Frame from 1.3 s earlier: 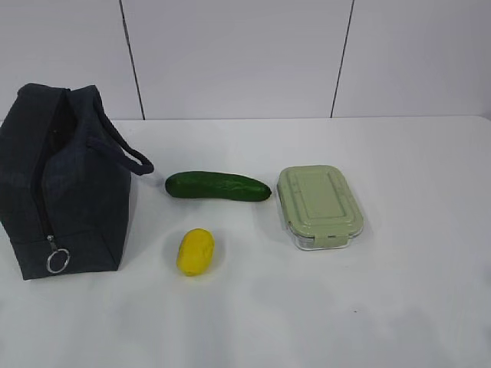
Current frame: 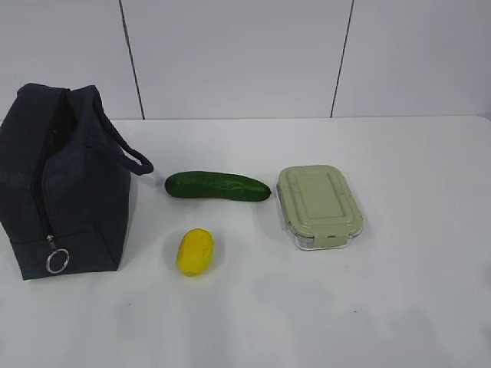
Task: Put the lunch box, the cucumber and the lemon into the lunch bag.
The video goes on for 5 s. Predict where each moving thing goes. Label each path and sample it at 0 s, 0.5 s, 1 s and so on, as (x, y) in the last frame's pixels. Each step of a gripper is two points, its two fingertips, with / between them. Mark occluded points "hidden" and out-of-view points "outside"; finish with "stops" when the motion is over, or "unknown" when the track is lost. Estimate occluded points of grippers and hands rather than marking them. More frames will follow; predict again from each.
robot's right gripper: outside outside outside outside outside outside outside (439, 155)/(478, 152) (408, 150)/(428, 159) (383, 176)/(397, 185) (368, 164)/(380, 174)

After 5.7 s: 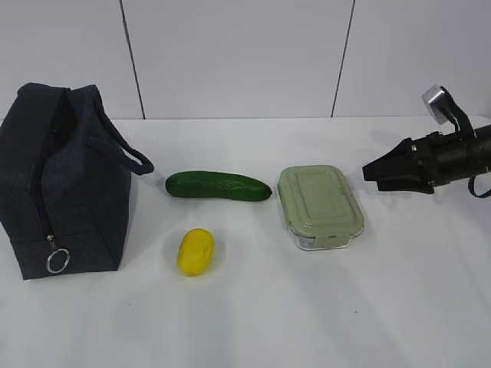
robot's right gripper: (367, 176)/(378, 184) (356, 182)/(366, 193) (356, 182)/(366, 193) (351, 184)/(361, 195) (352, 189)/(363, 202) (347, 188)/(358, 202) (338, 190)/(350, 203) (338, 194)/(350, 207) (338, 194)/(350, 207) (338, 193)/(349, 206) (333, 195)/(344, 208)

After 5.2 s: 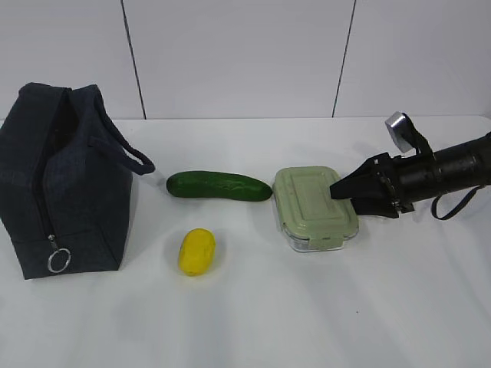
robot's right gripper: (333, 195)/(344, 208) (333, 196)/(344, 209) (331, 195)/(342, 208) (329, 193)/(341, 207) (327, 196)/(339, 210) (325, 196)/(336, 210) stops

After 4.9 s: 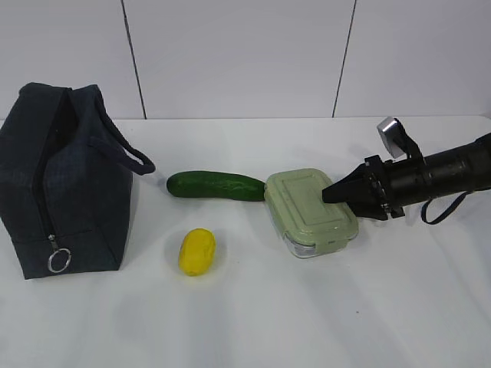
green-lidded lunch box: (311, 212) (311, 214) (312, 218) (314, 221) (316, 221) (317, 220) (318, 218) (319, 215) (320, 204) (321, 180) (318, 148)
robot's right gripper: (326, 198)/(334, 208) (326, 201)/(335, 211) (328, 206)/(337, 217) (330, 209)/(339, 220) (330, 210)/(339, 220) (332, 206)/(341, 216) (331, 204)/(341, 215) (331, 203)/(341, 215) (333, 191)/(344, 203) (336, 162)/(347, 177) (334, 132)/(345, 149)

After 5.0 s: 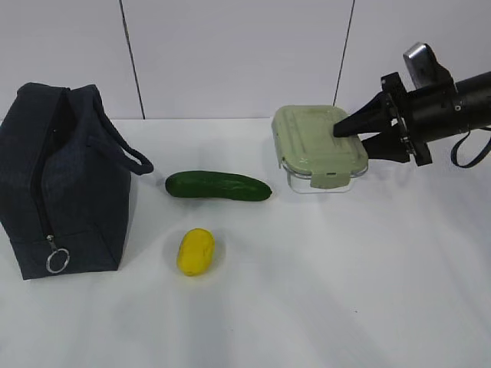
green-lidded lunch box: (319, 149) (309, 143) (307, 140) (305, 134) (305, 133) (305, 132) (305, 132) (304, 130) (304, 130) (304, 130) (272, 121)
robot's left gripper: outside outside outside outside outside outside outside/(21, 85) (17, 148)/(43, 131) (21, 127)/(45, 110) (30, 131)/(43, 123) (43, 140)/(43, 140)
robot's right gripper: (335, 133)/(346, 151) (325, 125)/(336, 144) (324, 123)/(335, 141) (323, 117)/(333, 137) (323, 116)/(333, 136) (323, 115)/(333, 135) (323, 115)/(333, 135) (322, 114)/(332, 134) (322, 113)/(332, 133) (322, 113)/(332, 133) (302, 106)/(312, 127)

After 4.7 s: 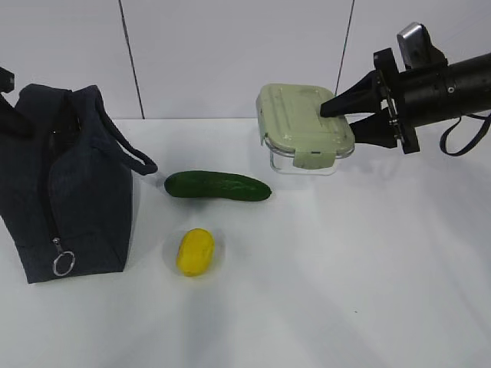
green-lidded lunch box: (304, 130) (255, 116) (206, 103) (167, 98) (144, 99) (135, 112) (130, 129) (124, 148) (109, 166) (90, 182) (74, 203)
dark blue lunch bag: (69, 184) (62, 181) (56, 178) (66, 183) (69, 186) (68, 185) (68, 184) (68, 183) (72, 198) (72, 209) (65, 214)
robot's left gripper: (36, 133)/(42, 129) (43, 140)/(43, 140) (23, 117)/(24, 116) (54, 125)/(54, 125) (58, 125)/(58, 125) (65, 123)/(65, 123) (68, 119)/(68, 119) (78, 113)/(78, 113) (84, 124)/(84, 124) (88, 134)/(88, 134) (88, 135)/(88, 135)
robot's right gripper: (322, 112)/(332, 133) (275, 105)/(284, 127) (230, 86)/(239, 113) (194, 76)/(203, 106) (174, 89)/(187, 116) (149, 49)/(165, 77) (141, 113)/(159, 133) (143, 132)/(164, 149) (117, 153)/(141, 166) (84, 164)/(110, 171) (68, 170)/(96, 174)

